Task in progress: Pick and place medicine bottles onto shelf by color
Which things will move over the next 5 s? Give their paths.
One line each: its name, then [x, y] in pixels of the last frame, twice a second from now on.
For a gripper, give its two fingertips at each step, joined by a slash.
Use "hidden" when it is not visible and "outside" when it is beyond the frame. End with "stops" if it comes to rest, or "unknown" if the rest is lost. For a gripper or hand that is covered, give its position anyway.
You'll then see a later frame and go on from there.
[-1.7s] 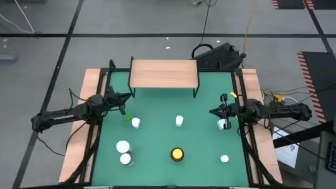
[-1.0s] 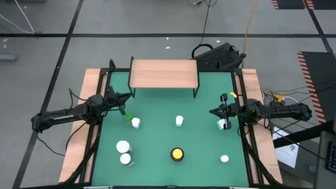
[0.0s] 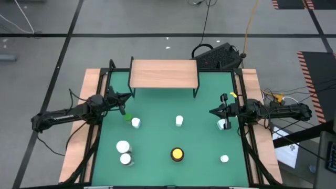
robot's left gripper: [131, 94]/[132, 95] [131, 94]/[132, 95] [131, 93]/[132, 94] [130, 91]/[131, 92] [129, 89]/[130, 90] [126, 85]/[127, 86] [124, 87]/[125, 87] [128, 95]/[131, 99] [126, 108]/[128, 111] [126, 113]/[128, 118] [127, 112]/[129, 118]
robot's right gripper: [209, 112]/[209, 112] [209, 112]/[209, 112] [213, 102]/[213, 102] [225, 80]/[226, 79] [216, 87]/[218, 85] [214, 89]/[216, 86] [210, 93]/[212, 90] [208, 95]/[210, 91] stops

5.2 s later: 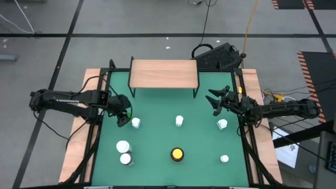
green-capped bottle: [129, 119] [129, 119] [129, 119] [129, 119] [129, 119] [131, 113] [136, 89] [138, 62] stops
robot's left gripper: [127, 112]/[129, 118] [128, 107]/[130, 115] [129, 108]/[130, 116] [128, 111]/[130, 121] [128, 112]/[129, 119] [128, 109]/[130, 115] [132, 81]/[135, 87] [133, 58]/[137, 64] [133, 56]/[137, 61] [134, 54]/[140, 61] [124, 50]/[131, 57]

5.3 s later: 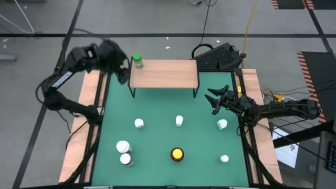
small square white bottle: [139, 123] [139, 123] [139, 123] [139, 123] [139, 123] [140, 120] [139, 107] [138, 87] [138, 68] stops
robot's left gripper: [124, 66]/[130, 73] [134, 110]/[137, 116] [138, 115]/[141, 123] [138, 116]/[141, 126] [139, 120]/[140, 127] [138, 119]/[139, 124] [140, 92]/[141, 98] [138, 69]/[139, 76] [136, 65]/[137, 71] stops

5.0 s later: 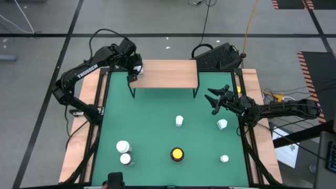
robot's left gripper: [137, 67]/[138, 73] [135, 64]/[136, 72] [130, 64]/[133, 71] [123, 99]/[126, 106] [121, 129]/[123, 137] [118, 143]/[120, 150] [122, 140]/[123, 149] [121, 139]/[122, 153] [123, 136]/[125, 150] [122, 137]/[123, 151] [123, 135]/[124, 144]
robot's right gripper: [205, 95]/[208, 90] [205, 95]/[208, 90] [205, 95]/[208, 90] [205, 100]/[206, 94] [206, 100]/[208, 93] [210, 92]/[212, 85] stops

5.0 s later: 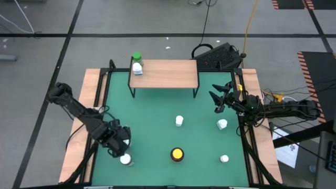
large white bottle with red label: [124, 143] [127, 126] [133, 110] [135, 91] [137, 77] stops
robot's left gripper: [123, 135]/[124, 144] [123, 120]/[127, 128] [128, 102]/[132, 110] [131, 73]/[134, 82] [133, 71]/[136, 80] [134, 70]/[136, 79] [133, 68]/[136, 80] [131, 60]/[135, 72] [128, 78]/[134, 89] [133, 115]/[134, 128] [129, 141]/[127, 154]
robot's right gripper: [209, 92]/[212, 86] [209, 92]/[211, 86] [209, 92]/[211, 86] [208, 92]/[211, 86] [207, 94]/[209, 88] [207, 94]/[209, 88] [207, 94]/[209, 88] [207, 94]/[209, 88] [207, 94]/[209, 88] [201, 99]/[202, 93] [183, 106]/[183, 98]

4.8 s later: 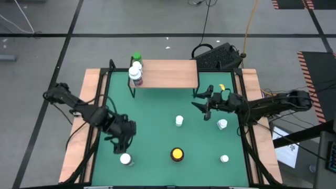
white-capped grey bottle: [127, 160] [127, 160] [127, 160] [127, 160] [129, 156] [136, 146] [142, 137] [152, 106] [157, 72] [153, 61] [150, 63]
robot's left gripper: [130, 132]/[130, 145] [127, 146]/[125, 160] [128, 152]/[125, 166] [130, 152]/[126, 166] [129, 151]/[126, 164] [130, 152]/[128, 161] [140, 136]/[140, 144] [151, 105]/[152, 113] [156, 59]/[159, 67] [150, 54]/[153, 60] [148, 57]/[152, 63]
robot's right gripper: [191, 102]/[192, 95] [176, 108]/[176, 101] [176, 108]/[176, 101] [176, 108]/[176, 101] [176, 108]/[176, 101] [176, 108]/[176, 101] [177, 108]/[177, 101] [187, 105]/[188, 97] [196, 102]/[198, 95] stops

